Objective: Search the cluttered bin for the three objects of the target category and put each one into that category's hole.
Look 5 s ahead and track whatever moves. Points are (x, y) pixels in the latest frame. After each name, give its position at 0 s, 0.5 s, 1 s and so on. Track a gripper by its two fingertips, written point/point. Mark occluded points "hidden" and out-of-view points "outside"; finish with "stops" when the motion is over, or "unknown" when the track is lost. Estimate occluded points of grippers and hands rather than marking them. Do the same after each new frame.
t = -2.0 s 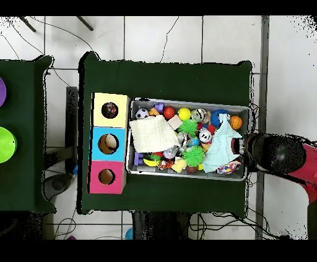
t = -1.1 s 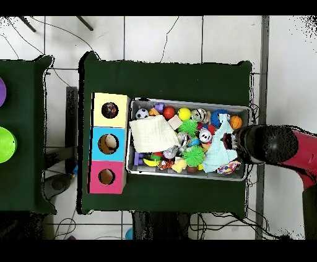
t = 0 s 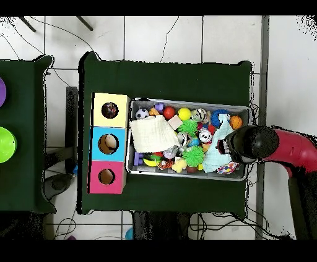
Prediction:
gripper: (222, 146)/(231, 144) (217, 147)/(227, 145) (219, 151)/(228, 149) (220, 159)/(229, 156) (221, 162)/(230, 158) (226, 164)/(234, 161) (229, 167)/(237, 164) (230, 168)/(235, 166) (232, 168)/(232, 168) (231, 167)/(231, 167) (227, 163)/(227, 163)

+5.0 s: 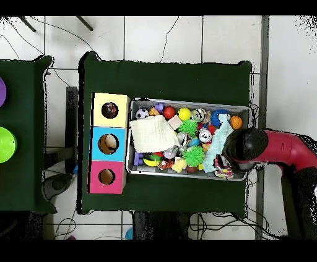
colorful crumpled wrapper: (225, 170) (218, 164) (208, 156) (194, 146) (174, 120) (160, 106) (149, 103) (139, 99) (130, 97) (122, 103) (116, 108)
gripper: (227, 163)/(227, 163) (224, 157)/(224, 157) (214, 153)/(214, 153) (199, 142)/(199, 142) (181, 123)/(181, 123) (169, 112)/(169, 112) (154, 109)/(154, 109) (145, 105)/(145, 105) (135, 104)/(135, 104) (125, 110)/(125, 110) (121, 115)/(121, 115)

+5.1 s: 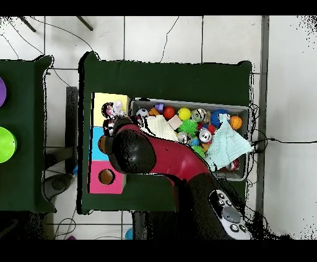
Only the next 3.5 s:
colorful crumpled wrapper: (115, 109) (114, 108) (110, 111) (108, 114) (108, 112) (109, 109) stops
gripper: (120, 115)/(120, 115) (117, 113)/(117, 113) (110, 120)/(110, 120) (110, 123)/(110, 123) (110, 117)/(110, 117) (105, 112)/(105, 112) (103, 113)/(103, 113) (106, 113)/(106, 113)

